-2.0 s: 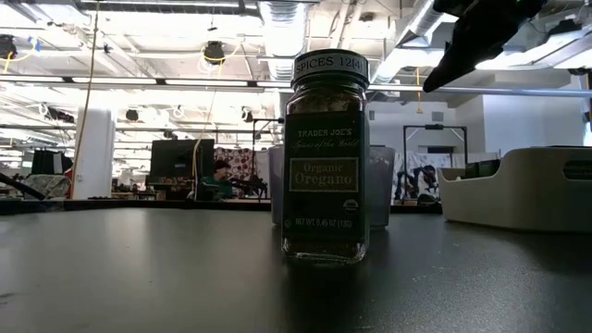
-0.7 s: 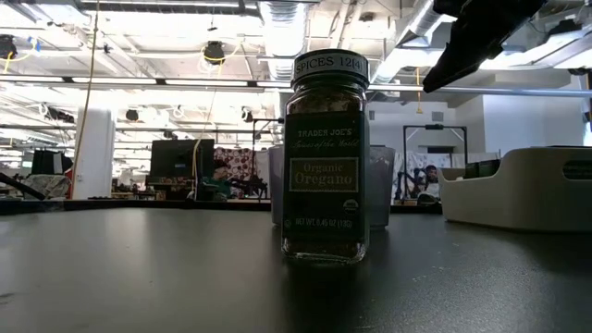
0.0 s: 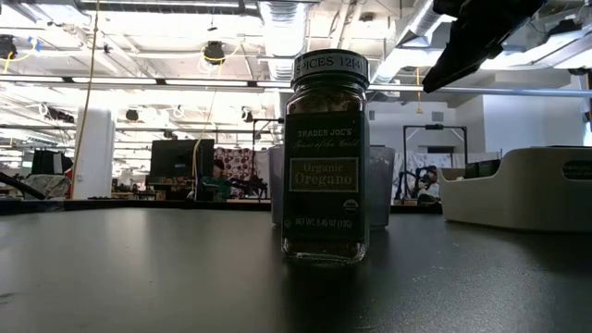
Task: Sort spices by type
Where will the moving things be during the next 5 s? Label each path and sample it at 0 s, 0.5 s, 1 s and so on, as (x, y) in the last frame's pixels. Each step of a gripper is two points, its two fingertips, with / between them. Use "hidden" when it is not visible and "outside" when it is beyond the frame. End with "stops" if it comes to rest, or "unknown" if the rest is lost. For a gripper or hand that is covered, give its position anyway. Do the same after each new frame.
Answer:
red spice jar: hidden hidden hidden hidden (320, 39) hidden hidden (350, 124) (352, 132) hidden hidden
robot's left gripper: outside outside outside (129, 83)/(155, 74) (314, 48)/(329, 31) (320, 93)/(329, 82) (327, 95)/(334, 87) (331, 132)/(338, 130) (329, 153)/(334, 155) (329, 154)/(337, 157) (320, 156)/(323, 159)
robot's right gripper: (408, 102)/(411, 107) (408, 102)/(411, 107) (408, 102)/(411, 107) (407, 100)/(410, 105) (408, 100)/(410, 106) (414, 106)/(414, 111) (420, 113)/(419, 116) (425, 115)/(423, 118) stops

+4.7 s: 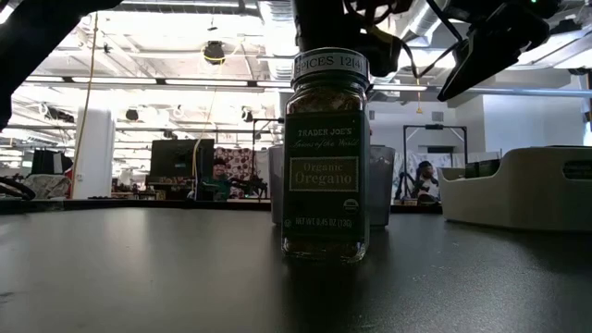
robot's left gripper: (321, 155)/(327, 158) (322, 155)/(324, 159) (324, 156)/(327, 159) (319, 158)/(328, 160) (321, 158)/(325, 160) (316, 158)/(320, 160) (307, 138)/(313, 140) (273, 98)/(280, 94) (256, 120)/(254, 125) (206, 81)/(198, 64) (171, 88)/(158, 68)
robot's right gripper: (428, 116)/(423, 117) (428, 116)/(423, 117) (428, 116)/(423, 117) (428, 115)/(423, 117) (428, 116)/(423, 117) (428, 116)/(423, 117) (428, 116)/(423, 116) (420, 109)/(417, 111) (396, 57)/(394, 70) (355, 23)/(358, 43) (368, 77)/(366, 85)

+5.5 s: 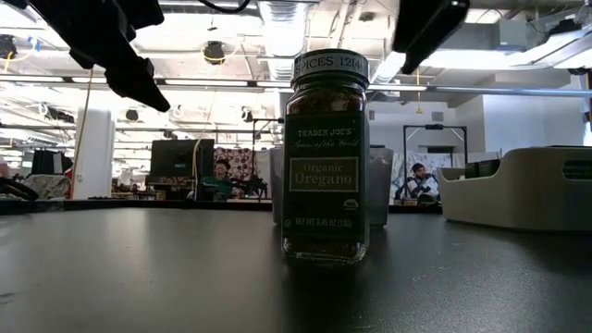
green-labelled oregano jar: (327, 157) (327, 157) (327, 157) (327, 157) (366, 144) (405, 130) (444, 117) (396, 101) (355, 103) (342, 140) hidden
robot's left gripper: (163, 101)/(146, 81) (161, 101)/(143, 80) (161, 100)/(143, 80) (161, 100)/(142, 80) (161, 100)/(142, 80) (161, 100)/(141, 81) (160, 101)/(139, 83) (176, 105)/(164, 91) (187, 114)/(184, 107) (190, 120)/(196, 116) (189, 122)/(196, 118)
robot's right gripper: (376, 78)/(388, 96) (440, 112)/(422, 126) (326, 166)/(342, 181) (287, 158)/(311, 177) (269, 146)/(294, 167) (272, 149)/(287, 161) (388, 122)/(386, 129) (367, 65)/(373, 66) (342, 99)/(345, 103) (327, 139)/(324, 141) (320, 169)/(316, 168)

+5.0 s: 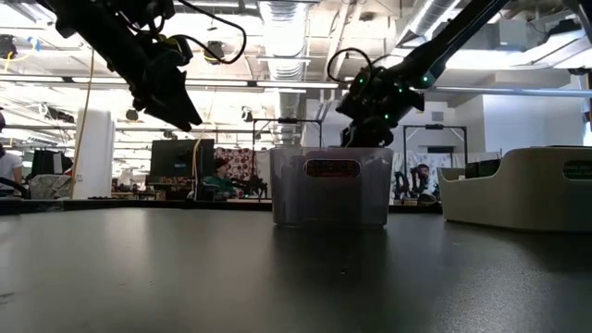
robot's left gripper: (189, 122)/(196, 118) (189, 122)/(196, 118) (188, 122)/(196, 118) (187, 123)/(195, 119) (187, 123)/(195, 119) (187, 123)/(195, 119) (187, 123)/(195, 119) (187, 123)/(195, 119) (187, 124)/(195, 119) (194, 117)/(202, 111) (194, 92)/(195, 86)
robot's right gripper: (320, 169)/(316, 168) (319, 175)/(316, 176) (320, 177)/(317, 177) (320, 176)/(317, 176) (318, 175)/(316, 176) (318, 175)/(316, 175) (318, 175)/(316, 175) (319, 175)/(316, 176) (318, 168)/(315, 168) (329, 109)/(331, 115) (329, 97)/(333, 110)

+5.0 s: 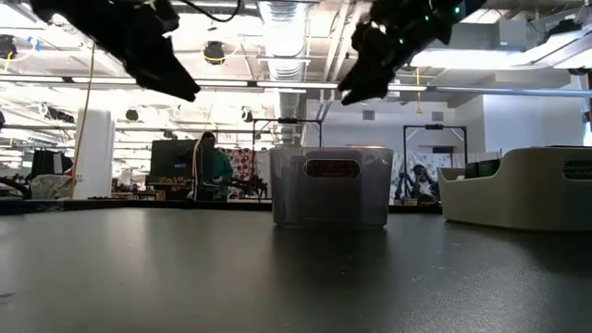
robot's left gripper: (194, 92)/(195, 86) (169, 80)/(158, 68) (154, 54)/(135, 38) (152, 102)/(133, 81) (157, 101)/(143, 88) (147, 92)/(142, 90) stops
robot's right gripper: (329, 97)/(333, 110) (311, 78)/(313, 99) (313, 82)/(314, 106) (331, 62)/(327, 91) (340, 48)/(333, 78) (339, 47)/(333, 78) (341, 58)/(336, 87) (348, 86)/(343, 113) (389, 93)/(382, 121) (438, 99)/(422, 127) (468, 80)/(445, 106)

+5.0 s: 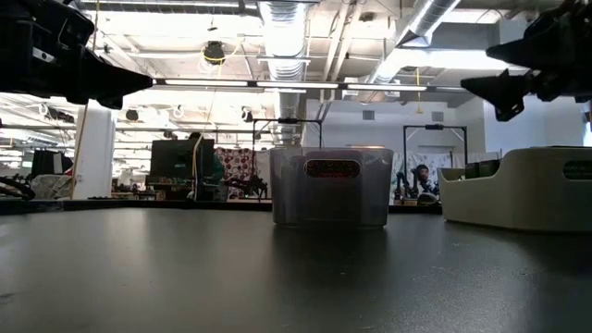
robot's right gripper: (468, 80)/(445, 106) (467, 90)/(446, 112) (467, 88)/(446, 113) (466, 101)/(446, 106) (467, 99)/(447, 107) (460, 102)/(459, 102) (456, 104)/(456, 104) stops

